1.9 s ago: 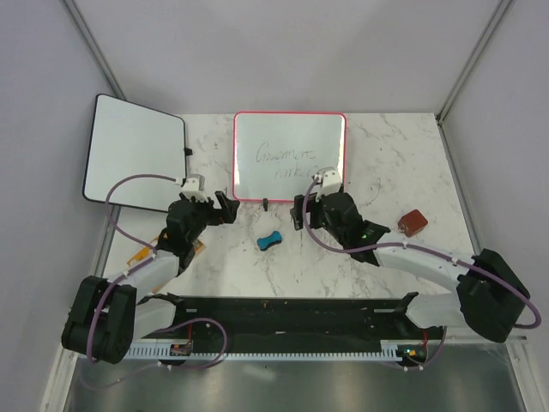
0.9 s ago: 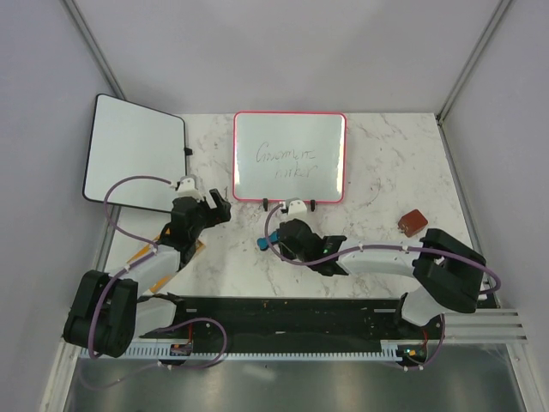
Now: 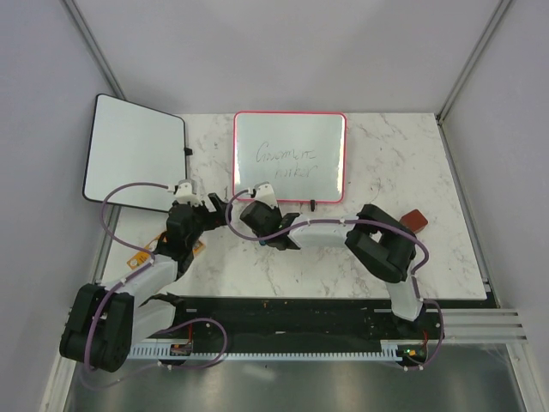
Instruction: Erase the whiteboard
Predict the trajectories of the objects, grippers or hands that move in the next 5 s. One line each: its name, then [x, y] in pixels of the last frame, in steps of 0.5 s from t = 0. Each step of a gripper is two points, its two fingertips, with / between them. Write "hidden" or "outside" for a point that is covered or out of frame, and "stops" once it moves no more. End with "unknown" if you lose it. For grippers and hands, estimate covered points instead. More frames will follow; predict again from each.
blue bone-shaped eraser: [266, 238] [261, 234] [260, 235] hidden hidden hidden hidden [306, 171] [305, 162] [302, 157] [307, 154]
robot's left gripper: [205, 208]/[229, 203] [203, 208]/[227, 203] [204, 210]/[228, 205] [203, 209]/[228, 204] [204, 209]/[228, 204] [204, 210]/[228, 205] [211, 208]/[235, 206] [221, 149]/[243, 144] [227, 124]/[246, 121] [232, 115]/[244, 116] [242, 125]/[247, 126]
robot's right gripper: [270, 224]/[271, 223] [267, 225]/[288, 216] [251, 235]/[269, 224] [256, 238]/[270, 231] [260, 233]/[265, 231] [258, 230]/[261, 229] [267, 225]/[270, 224] [301, 174]/[304, 174] [304, 163]/[307, 163] [302, 159]/[305, 158] [307, 155]/[310, 155]

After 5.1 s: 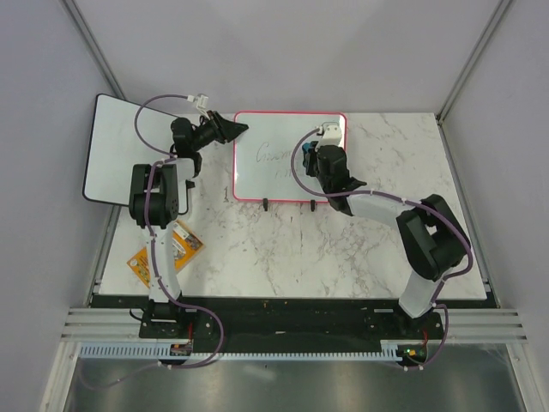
blue bone-shaped eraser: [308, 154] [305, 149] [257, 156] [280, 150] hidden hidden hidden [293, 153] [307, 151] hidden hidden
red-framed whiteboard: [289, 156] [293, 155] [293, 156] stops
robot's right gripper: [308, 155]/[311, 155] [302, 151]/[305, 151] [246, 157]/[249, 156] [284, 154]/[287, 154] [288, 153]/[291, 153] [272, 154]/[274, 153] [268, 155]/[271, 154] [288, 158]/[290, 157] [318, 153]/[321, 154] [336, 155]/[339, 155] [320, 159]/[323, 159]

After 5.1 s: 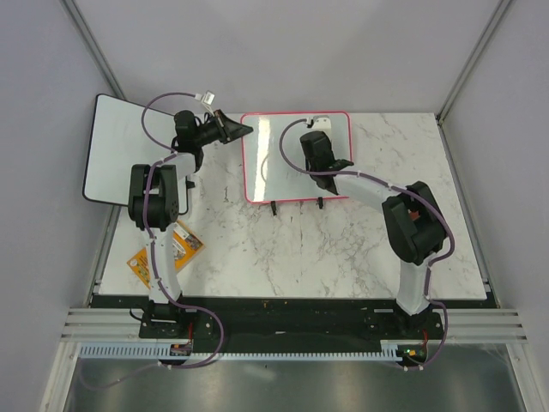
robot's right gripper: [313, 158]/[316, 158] [264, 159]/[267, 158] [256, 162]/[259, 161] [286, 153]/[289, 152] [286, 165]/[289, 164] [292, 172]/[295, 172] [333, 171]/[336, 172] [336, 172]/[339, 172] [300, 175]/[303, 175] [310, 173]/[312, 173] [311, 173]/[314, 173]

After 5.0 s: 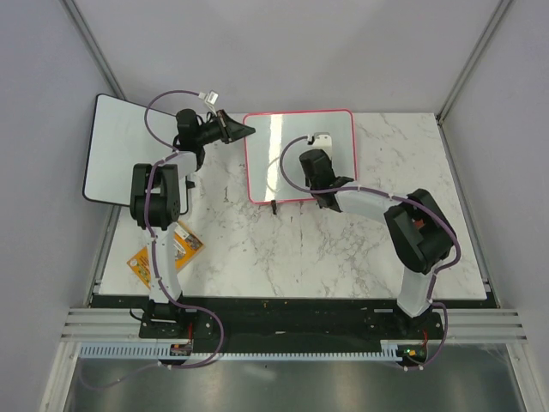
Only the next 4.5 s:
blue bone-shaped eraser: hidden hidden hidden hidden hidden hidden [327, 182] [320, 206] [314, 228] [312, 231]
robot's left gripper: [254, 131]/[254, 131] [252, 131]/[252, 131] [252, 131]/[252, 131] [254, 131]/[254, 131] [255, 130]/[256, 130] [255, 131]/[255, 131] [252, 133]/[252, 133] [246, 142]/[255, 144] [232, 139]/[249, 141] [199, 145]/[222, 138]
robot's right gripper: [313, 173]/[315, 173] [278, 171]/[281, 170] [269, 163]/[271, 162] [281, 146]/[284, 145] [308, 141]/[311, 141] [322, 167]/[325, 167] [326, 181]/[329, 181] [319, 207]/[321, 207] [308, 228]/[326, 224] [313, 223]/[340, 219]

